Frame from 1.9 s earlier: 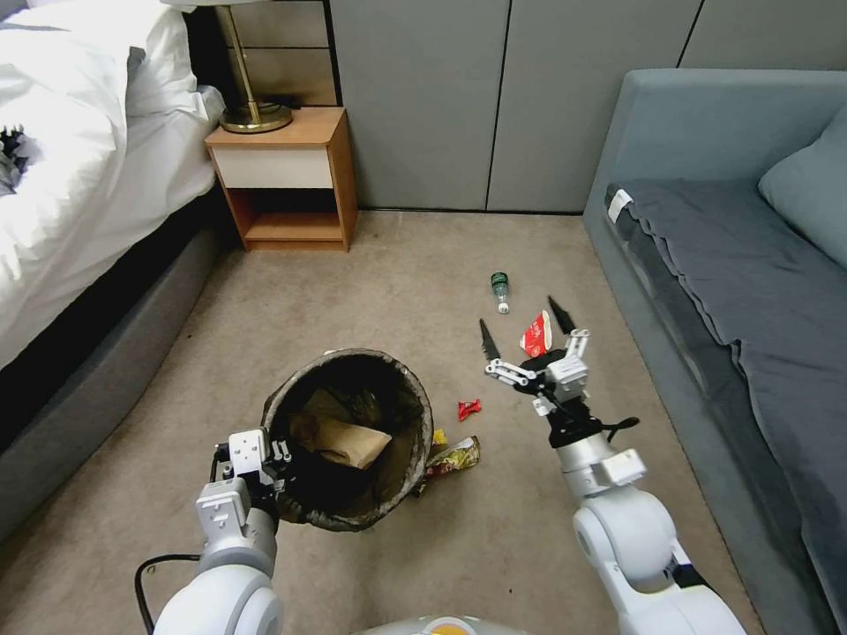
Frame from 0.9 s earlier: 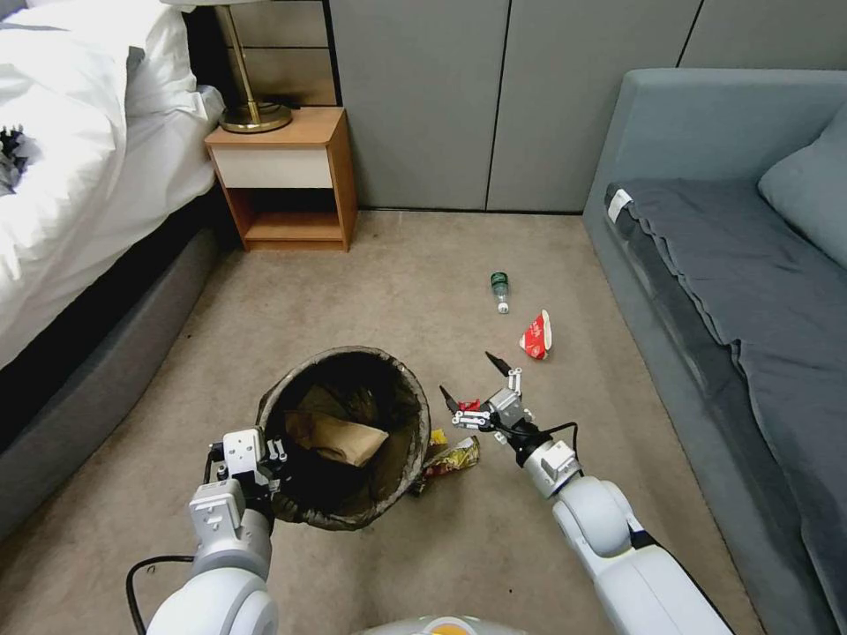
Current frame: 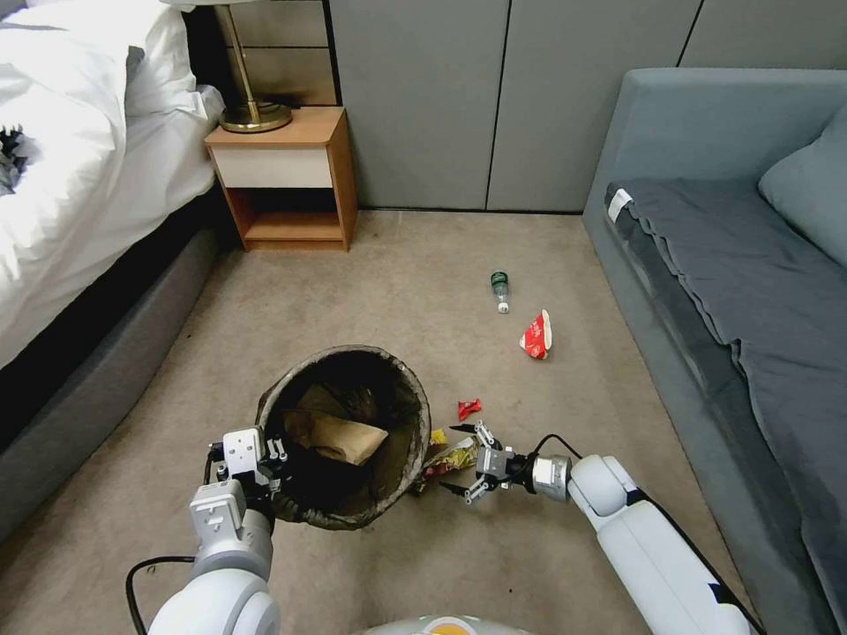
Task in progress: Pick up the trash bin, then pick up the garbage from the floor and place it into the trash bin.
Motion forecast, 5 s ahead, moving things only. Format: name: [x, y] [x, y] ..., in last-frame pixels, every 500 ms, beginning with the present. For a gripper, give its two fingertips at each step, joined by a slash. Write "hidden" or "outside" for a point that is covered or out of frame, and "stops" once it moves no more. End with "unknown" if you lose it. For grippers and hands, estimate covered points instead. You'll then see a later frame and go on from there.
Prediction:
round trash bin with black liner: [343, 437] [344, 439] [345, 440] [346, 442] [347, 443] [350, 443] [354, 443] [357, 443] [360, 445] [364, 448] [370, 451]
crumpled foil snack bag: [445, 463] [445, 463] [445, 463] [444, 464] [443, 464] [445, 444] [446, 425] [447, 405] [442, 328] [393, 368] [334, 438]
robot's left gripper: [268, 421]/[269, 421] [270, 424]/[270, 424] [271, 424]/[271, 424] [271, 429]/[272, 428] [271, 428]/[271, 428] [274, 425]/[274, 425] [276, 424]/[277, 424] [283, 424]/[283, 424] [287, 427]/[288, 427] [296, 431]/[297, 431] [299, 431]/[300, 431]
robot's right gripper: [451, 428]/[441, 480] [457, 440]/[448, 491] [463, 432]/[451, 479] [462, 427]/[447, 470] [454, 441]/[442, 477] [450, 448]/[446, 461] [451, 454]/[451, 454] [464, 399]/[464, 399] [455, 311]/[455, 311] [403, 303]/[403, 303] [339, 424]/[338, 424]

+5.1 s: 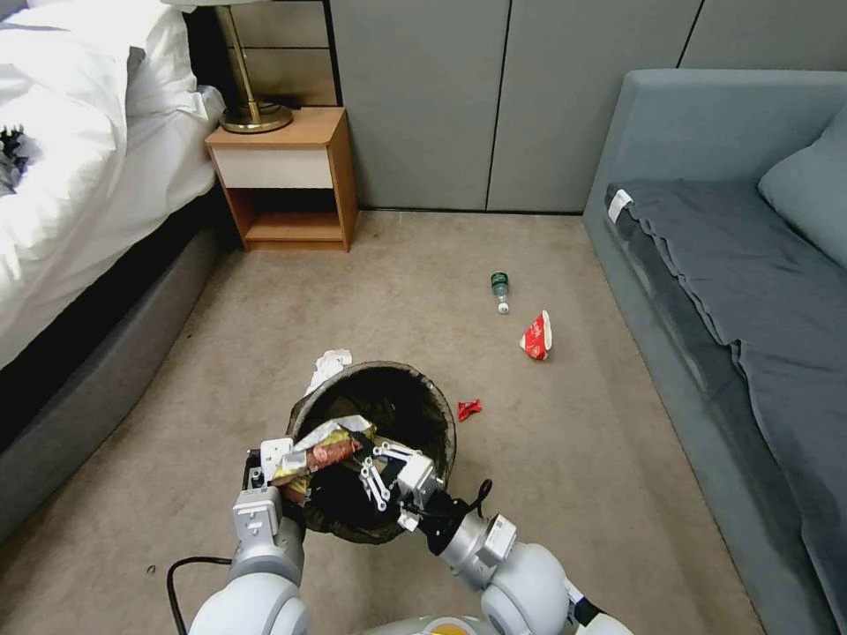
round trash bin with black liner: [371, 451] [370, 449] [369, 447] [368, 444] [357, 443] [339, 434] [327, 425] stops
crumpled foil snack bag: [322, 452] [327, 454] [332, 456] [337, 458] [329, 455] [317, 449] [307, 443] stops
long yellow snack wrapper: hidden hidden hidden hidden [405, 451] [405, 451] [405, 451] [405, 456] [402, 482] [400, 508] [400, 515]
small red candy wrapper: [468, 409] [468, 409] [468, 409] [468, 409] [468, 409] [468, 409] [468, 409] [469, 413] [470, 435] [472, 457] [472, 463]
robot's left gripper: [299, 430]/[300, 430] [298, 428]/[298, 428] [296, 426]/[296, 426] [296, 425]/[296, 424] [290, 429]/[291, 429] [267, 420]/[267, 420] [253, 416]/[254, 415] stops
robot's right gripper: [339, 434]/[339, 434] [358, 440]/[357, 441] [378, 426]/[350, 457] [397, 406]/[349, 461] [437, 328]/[372, 382] [552, 361]/[480, 379] [555, 393]/[488, 408] [556, 388]/[488, 403] [559, 384]/[491, 398] [556, 379]/[488, 394] [553, 371]/[484, 389]

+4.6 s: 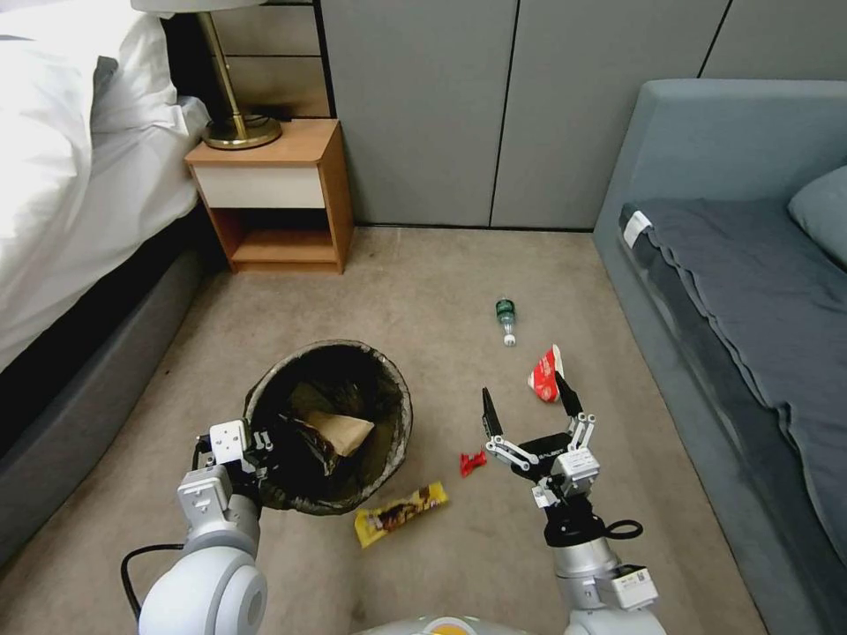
robot's right gripper: [555, 376]/[487, 392] [553, 369]/[485, 387] [544, 358]/[476, 381] [460, 394]/[426, 446] [428, 503]/[429, 568] [416, 530]/[420, 595] [408, 514]/[409, 576] [416, 498]/[415, 558] [425, 488]/[422, 542] [427, 496]/[424, 529] [425, 506]/[424, 508]

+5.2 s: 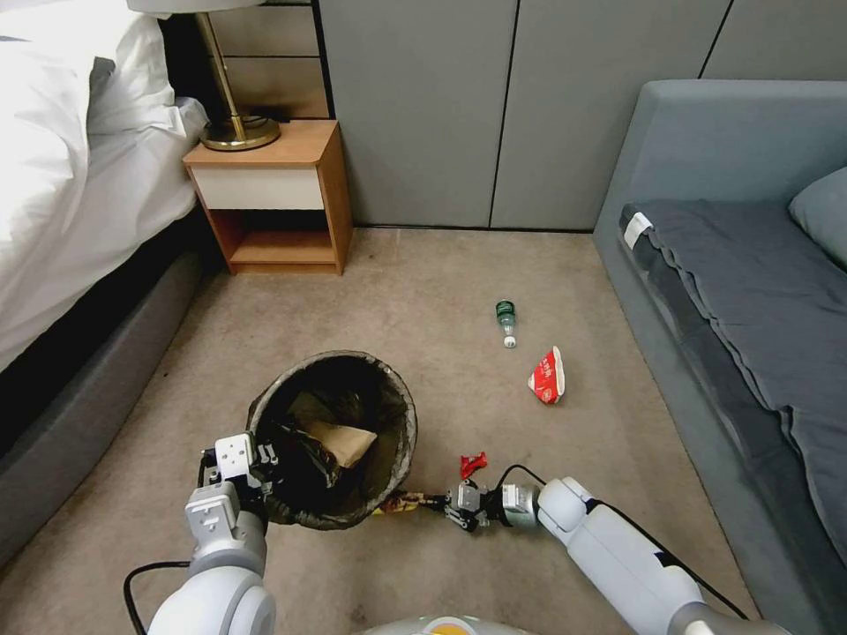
round trash bin with black liner: [332, 439] [332, 435] [333, 435] [344, 442] [353, 446] [361, 449] [355, 442] [351, 439] [347, 447] [341, 443] [335, 437]
crumpled foil snack bag: [311, 455] [310, 451] [311, 451] [321, 457] [328, 459] [335, 462] [328, 456] [324, 454] [322, 463] [316, 458] [311, 452]
long yellow snack wrapper: [408, 501] [428, 431] [458, 357] [438, 289] [388, 339] [336, 418] [351, 446] [347, 447] [343, 456] [338, 451] [333, 444]
robot's left gripper: [258, 428]/[259, 428] [260, 423]/[260, 423] [259, 423]/[259, 423] [269, 427]/[269, 427] [289, 435]/[289, 435] [289, 429]/[290, 429] [281, 424]/[281, 424] [278, 422]/[278, 422] [278, 432]/[278, 432] [268, 429]/[268, 429] [263, 423]/[264, 423]
robot's right gripper: [425, 505]/[425, 505] [437, 460]/[437, 460] [479, 383]/[479, 383] [463, 312]/[463, 312] [360, 405]/[360, 405] [369, 445]/[369, 445] [388, 443]/[377, 458] [395, 441]/[363, 491] [434, 347]/[372, 403] [532, 387]/[464, 414] [547, 383]/[480, 409]

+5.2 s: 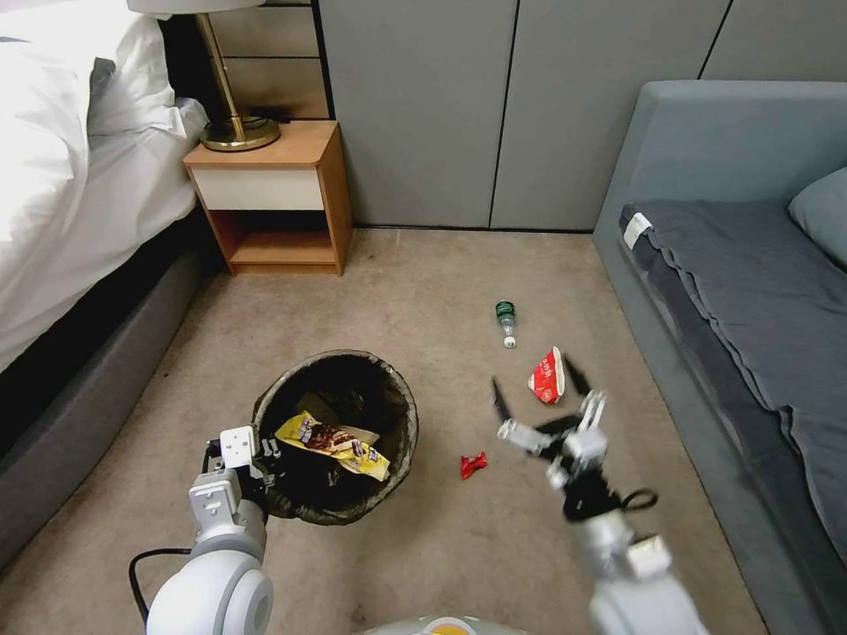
round trash bin with black liner: [335, 437] [338, 438] [340, 440] [340, 444] [341, 447] [341, 445] [342, 446] [343, 448] [343, 449] [344, 451] [345, 455]
crumpled foil snack bag: [311, 452] [314, 453] [316, 456] [317, 461] [318, 464] [318, 463] [318, 463] [319, 465] [319, 466] [320, 468] [321, 473]
long yellow snack wrapper: [333, 444] [335, 445] [337, 448] [337, 452] [338, 455] [338, 453] [339, 453] [339, 455] [341, 456] [341, 459] [342, 463]
robot's left gripper: [263, 423]/[263, 423] [265, 423]/[265, 423] [269, 426]/[269, 426] [269, 431]/[269, 431] [269, 433]/[269, 433] [269, 432]/[269, 432] [269, 432]/[270, 431] [271, 433]/[271, 433] [271, 435]/[271, 435] stops
robot's right gripper: [562, 358]/[495, 380] [510, 348]/[485, 399] [491, 428]/[489, 482] [472, 429]/[470, 479] [464, 424]/[459, 471] [463, 442]/[456, 489] [479, 456]/[470, 503] [499, 443]/[487, 486] [487, 434]/[475, 478] [487, 445]/[477, 480] [484, 447]/[481, 457]

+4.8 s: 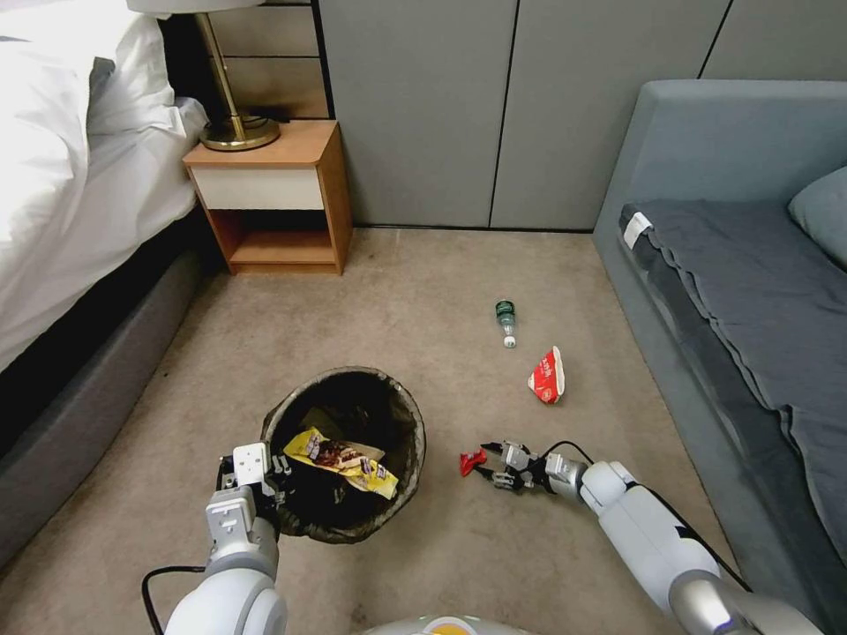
small red candy wrapper: [472, 462] [476, 456] [475, 457] [473, 459] [472, 461] [470, 459] [464, 456] [459, 454] [457, 445] [455, 430] [454, 399]
robot's right gripper: [487, 449]/[479, 470] [481, 449]/[481, 449] [477, 445]/[477, 446] [482, 461]/[482, 461] [487, 448]/[478, 470] [489, 433]/[476, 466] [476, 426]/[464, 458] [468, 431]/[458, 462] [463, 446]/[461, 455] [464, 453]/[463, 453] [458, 406]/[458, 407]

